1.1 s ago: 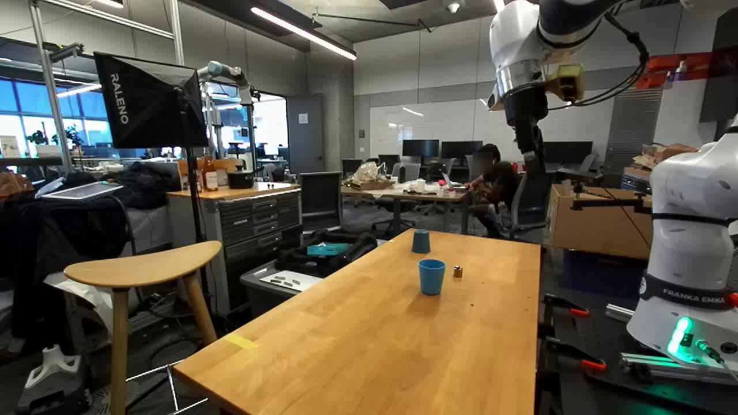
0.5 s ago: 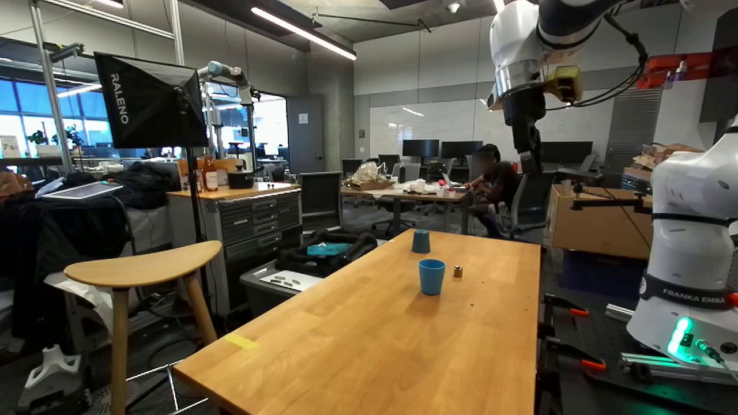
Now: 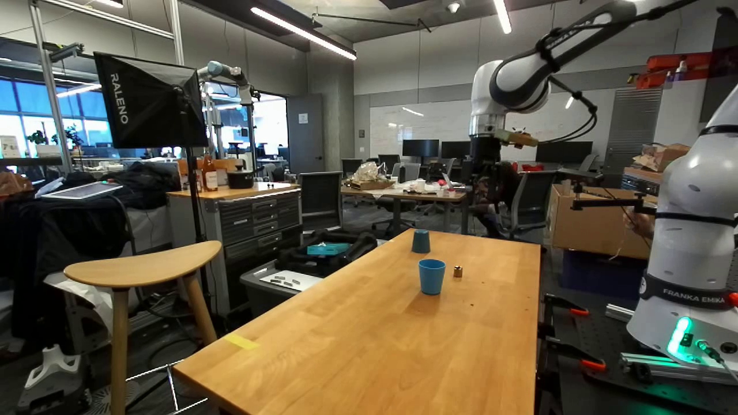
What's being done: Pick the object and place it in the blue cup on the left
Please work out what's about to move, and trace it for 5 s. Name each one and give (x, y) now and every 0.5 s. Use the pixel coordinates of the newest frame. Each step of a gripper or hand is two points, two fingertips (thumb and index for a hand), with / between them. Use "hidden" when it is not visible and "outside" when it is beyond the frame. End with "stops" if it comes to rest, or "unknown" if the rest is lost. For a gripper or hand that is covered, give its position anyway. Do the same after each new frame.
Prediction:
small brown block: (458, 272) (458, 272) (458, 272) (457, 272) (456, 272) (451, 254) (446, 237) (438, 247) (432, 257) hidden hidden
human hand on the right: (634, 217)/(626, 224) (634, 228)/(626, 235) (634, 240)/(626, 246) (635, 238)/(627, 244) (637, 228)/(629, 233) (649, 194)/(642, 200) (632, 210)/(623, 214) (622, 215)/(612, 220) (618, 212)/(607, 219) (625, 194)/(614, 200) (632, 177)/(621, 182)
gripper: (490, 199)/(472, 200) (468, 237)/(448, 240) (465, 260)/(444, 265) (467, 273)/(449, 278) (459, 274)/(452, 276) (455, 261)/(448, 262) (450, 240)/(443, 240) (443, 255)/(436, 254) (435, 263)/(427, 263) (434, 263)/(424, 263) (433, 246)/(432, 246)

